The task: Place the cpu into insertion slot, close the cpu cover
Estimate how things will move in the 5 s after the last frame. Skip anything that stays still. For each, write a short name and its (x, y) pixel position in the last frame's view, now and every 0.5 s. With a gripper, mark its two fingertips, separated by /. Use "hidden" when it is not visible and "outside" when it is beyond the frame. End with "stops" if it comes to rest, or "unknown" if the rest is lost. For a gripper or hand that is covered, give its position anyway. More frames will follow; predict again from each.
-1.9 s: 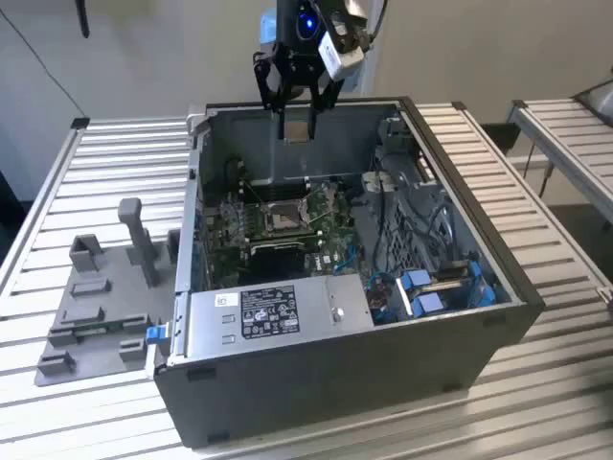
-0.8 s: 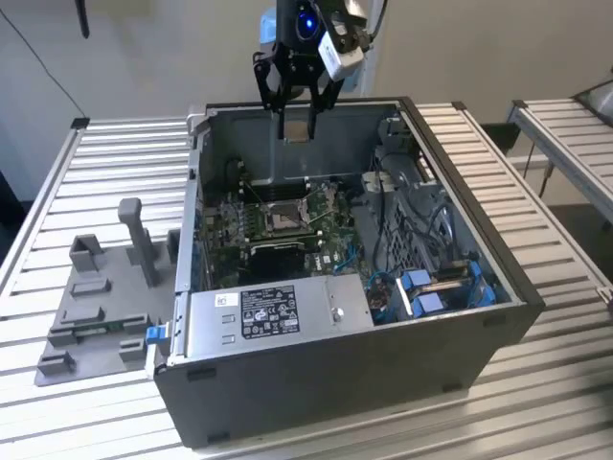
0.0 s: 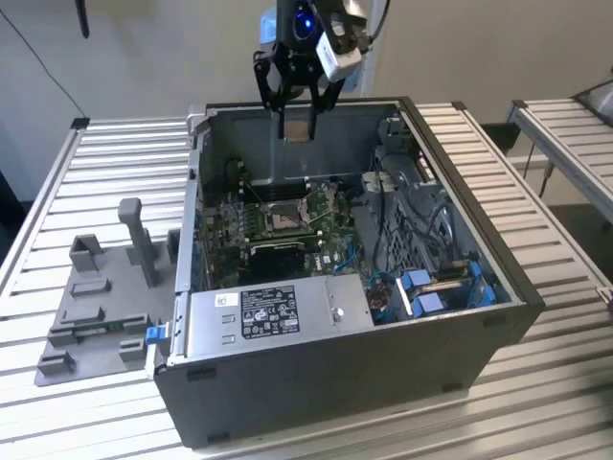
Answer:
black two-finger gripper: (282, 138)/(311, 139) (282, 137)/(312, 140) (282, 137)/(312, 141) (283, 137)/(312, 143) (283, 137)/(312, 145) (283, 138)/(312, 146) (283, 138)/(311, 148) (283, 139)/(311, 150) stops

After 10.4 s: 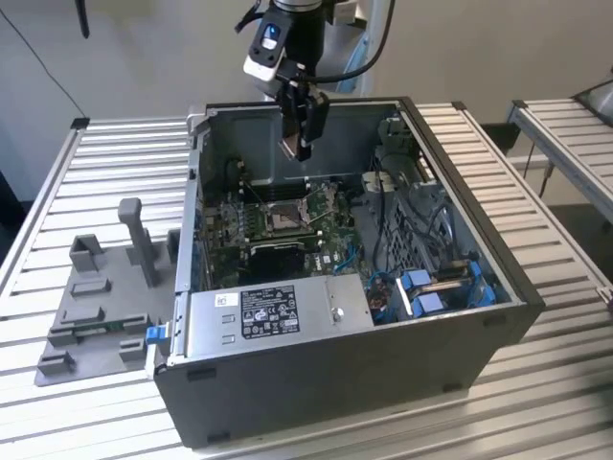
black two-finger gripper: (288, 139)/(303, 160) (289, 139)/(302, 160) (290, 139)/(301, 160) (290, 139)/(300, 161) (291, 139)/(298, 161) (292, 139)/(298, 161) (292, 140)/(295, 162) (289, 140)/(291, 162) stops

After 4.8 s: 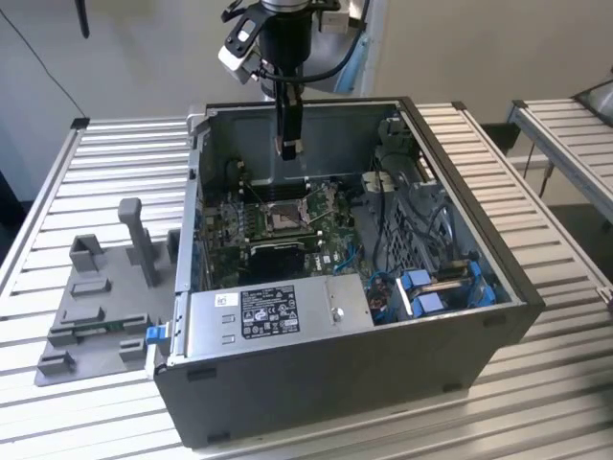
square metallic CPU chip: (288, 145) (288, 145) (288, 145) (288, 146) (288, 149) (287, 152) (286, 153) (286, 155) (286, 157) (285, 159) (285, 163)
black two-finger gripper: (287, 137)/(288, 159) (287, 137)/(288, 159) (287, 137)/(288, 159) (287, 138)/(288, 160) (287, 141)/(288, 163) (286, 144)/(287, 166) (285, 146)/(286, 167) (285, 148)/(286, 169) (285, 150)/(286, 171) (284, 151)/(286, 172) (284, 156)/(286, 177)

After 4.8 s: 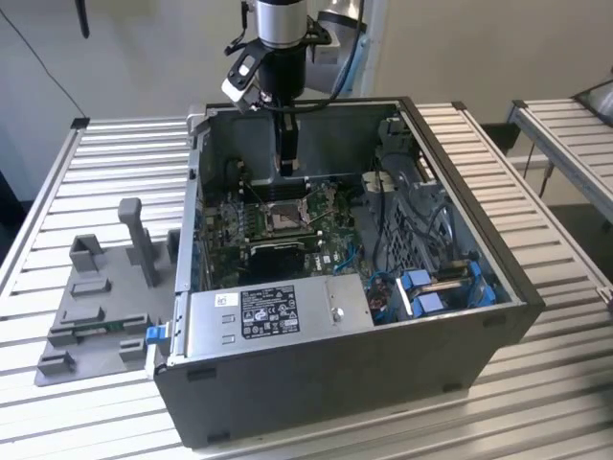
square metallic CPU chip: (285, 162) (285, 165) (285, 168) (285, 171) (285, 175) (285, 180) (285, 183) (284, 188) (284, 193) (284, 197) (284, 202)
black two-finger gripper: (284, 154)/(286, 175) (284, 159)/(286, 179) (284, 162)/(286, 182) (284, 164)/(286, 184) (284, 169)/(286, 188) (284, 173)/(285, 192) (284, 177)/(285, 196) (284, 181)/(285, 200) (284, 186)/(285, 204) (284, 190)/(285, 209) (284, 195)/(285, 213)

